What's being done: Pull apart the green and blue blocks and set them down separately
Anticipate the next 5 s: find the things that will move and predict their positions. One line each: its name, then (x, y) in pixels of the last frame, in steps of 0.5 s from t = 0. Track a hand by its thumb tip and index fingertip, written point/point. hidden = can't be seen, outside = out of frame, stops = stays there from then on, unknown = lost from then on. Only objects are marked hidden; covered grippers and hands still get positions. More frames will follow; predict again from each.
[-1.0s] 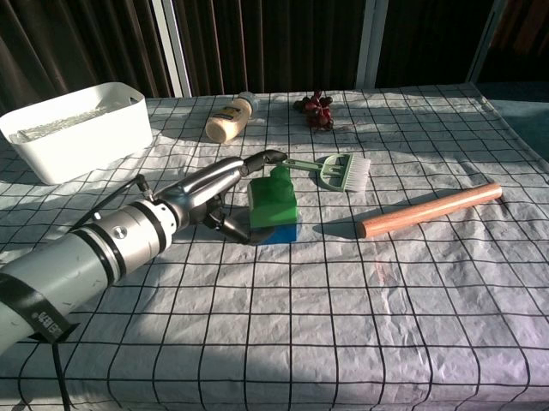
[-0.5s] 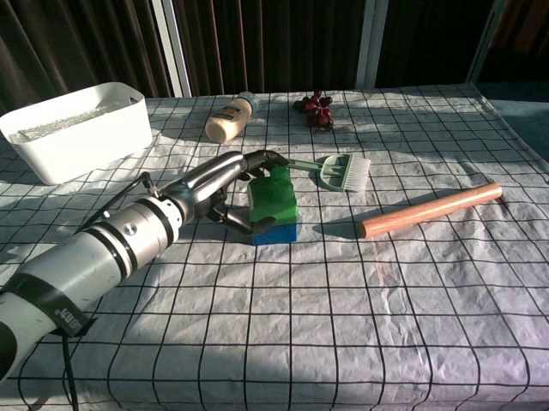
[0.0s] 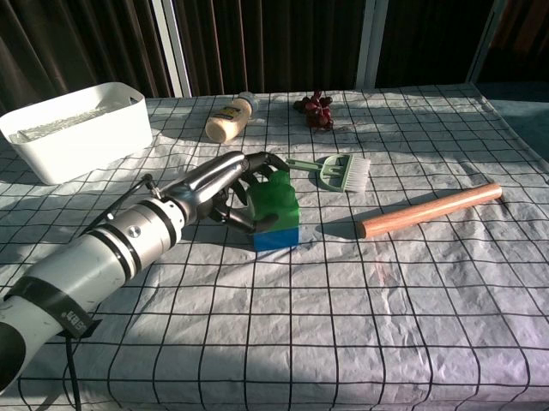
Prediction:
green block: (274, 204) (249, 159) (244, 114) (247, 91) (253, 86) (256, 86) (242, 67) (196, 58) (126, 159) (138, 213) (141, 218)
blue block: (275, 227) (256, 185) (262, 149) (270, 130) (277, 126) (278, 127) (295, 120) (351, 116) (426, 148) (401, 167) (381, 152)
left robot hand: (277, 218)/(289, 170) (252, 172)/(260, 120) (234, 122)/(245, 61) (234, 98)/(247, 33) (239, 92)/(253, 27) (242, 91)/(256, 24) (228, 68)/(238, 13) (183, 56)/(188, 21) (119, 164)/(127, 120) (124, 213)/(135, 167) (89, 200)/(100, 124)
right robot hand: outside outside (484, 140)/(426, 57) (399, 123)/(340, 50) (328, 126)/(280, 56) (299, 135)/(272, 67) (314, 132)/(293, 67) (372, 129)/(345, 74) (439, 156)/(417, 112) (438, 169)/(406, 109) (477, 154)/(439, 80)

